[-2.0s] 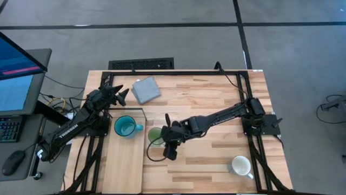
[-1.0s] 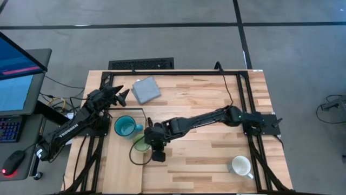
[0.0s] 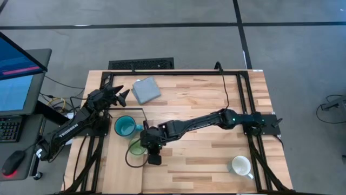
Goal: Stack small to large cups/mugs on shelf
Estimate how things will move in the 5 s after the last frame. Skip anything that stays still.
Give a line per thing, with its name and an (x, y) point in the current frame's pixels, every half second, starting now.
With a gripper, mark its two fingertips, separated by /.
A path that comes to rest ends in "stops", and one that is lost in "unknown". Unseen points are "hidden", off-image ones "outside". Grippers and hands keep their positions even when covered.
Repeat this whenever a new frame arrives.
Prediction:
green mug with white handle: (138, 147) (137, 149) (135, 150) (133, 151) (131, 150) (131, 150) (131, 151) (132, 151) (132, 151) (129, 152) (128, 152)
robot's right gripper: (148, 153)/(148, 151) (148, 154)/(148, 150) (146, 155)/(145, 149) (143, 155)/(142, 149) (142, 159)/(141, 153) (143, 157)/(142, 151) (143, 158)/(142, 150) (143, 155)/(141, 146) (141, 154)/(140, 145) (137, 154)/(136, 145) (137, 153)/(136, 144)

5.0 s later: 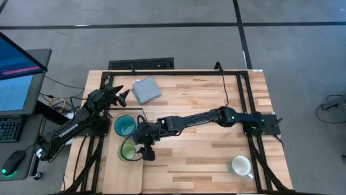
robot's right gripper: (137, 153)/(136, 144) (142, 155)/(142, 146) (145, 159)/(146, 150) (143, 160)/(143, 151) (142, 160)/(141, 152) (142, 162)/(141, 153) (156, 145)/(158, 137) (166, 116)/(169, 107) (194, 94)/(197, 84) (210, 89)/(214, 80) (219, 106)/(223, 100)

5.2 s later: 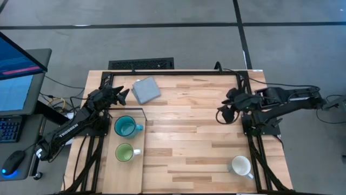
white mug: (241, 166) (241, 166) (241, 166) (241, 166) (241, 166) (241, 166) (241, 166) hidden hidden (231, 158) (230, 155)
robot's right gripper: (217, 109)/(222, 103) (217, 122)/(220, 116) (226, 141)/(232, 138) (251, 166)/(259, 162) (249, 184)/(257, 179) (249, 184)/(256, 178) (251, 178)/(257, 173) (252, 176)/(256, 171) (251, 171)/(254, 166) (243, 166)/(246, 162) (242, 164)/(244, 160)

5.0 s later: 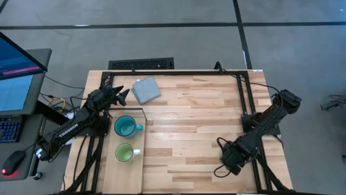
white mug: (230, 155) hidden hidden (216, 138) (215, 136) (214, 135) (212, 134) (210, 131) (206, 126) (201, 119) (200, 119)
robot's right gripper: (242, 164)/(244, 160) (240, 162)/(242, 159) (237, 156)/(239, 153) (230, 149)/(232, 146) (227, 145)/(228, 142) (226, 145)/(227, 141) (225, 146)/(228, 138) (217, 140)/(220, 131) (212, 133)/(215, 125) (206, 125)/(210, 118) (205, 124)/(209, 116)

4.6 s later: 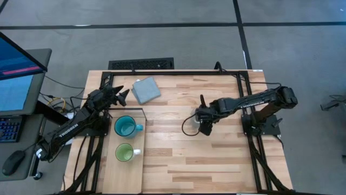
white mug: (200, 118) (200, 119) (199, 117) (198, 116) (198, 115) (190, 115) (181, 118) (171, 128) (160, 141) (155, 161) (149, 166)
robot's right gripper: (205, 124)/(209, 117) (205, 124)/(208, 116) (204, 123)/(208, 115) (205, 122)/(207, 119) (205, 121)/(206, 119) (198, 120)/(199, 118) (190, 122)/(190, 119) (181, 130)/(181, 128) (171, 142)/(171, 140) (166, 163)/(166, 160) (160, 166)/(160, 163)

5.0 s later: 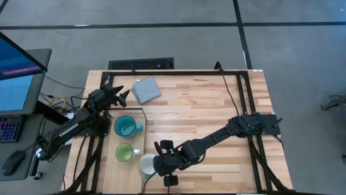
white mug: (149, 166) (146, 166) (143, 167) (140, 168) (140, 170) (140, 172) (138, 174) (137, 176) (134, 177) stops
robot's right gripper: (160, 166)/(160, 163) (154, 167)/(154, 164) (152, 168)/(152, 165) (150, 169)/(150, 165) (150, 171)/(149, 168) (150, 173)/(150, 169) (150, 173)/(149, 170) (148, 174)/(147, 169) (146, 177)/(145, 171) stops

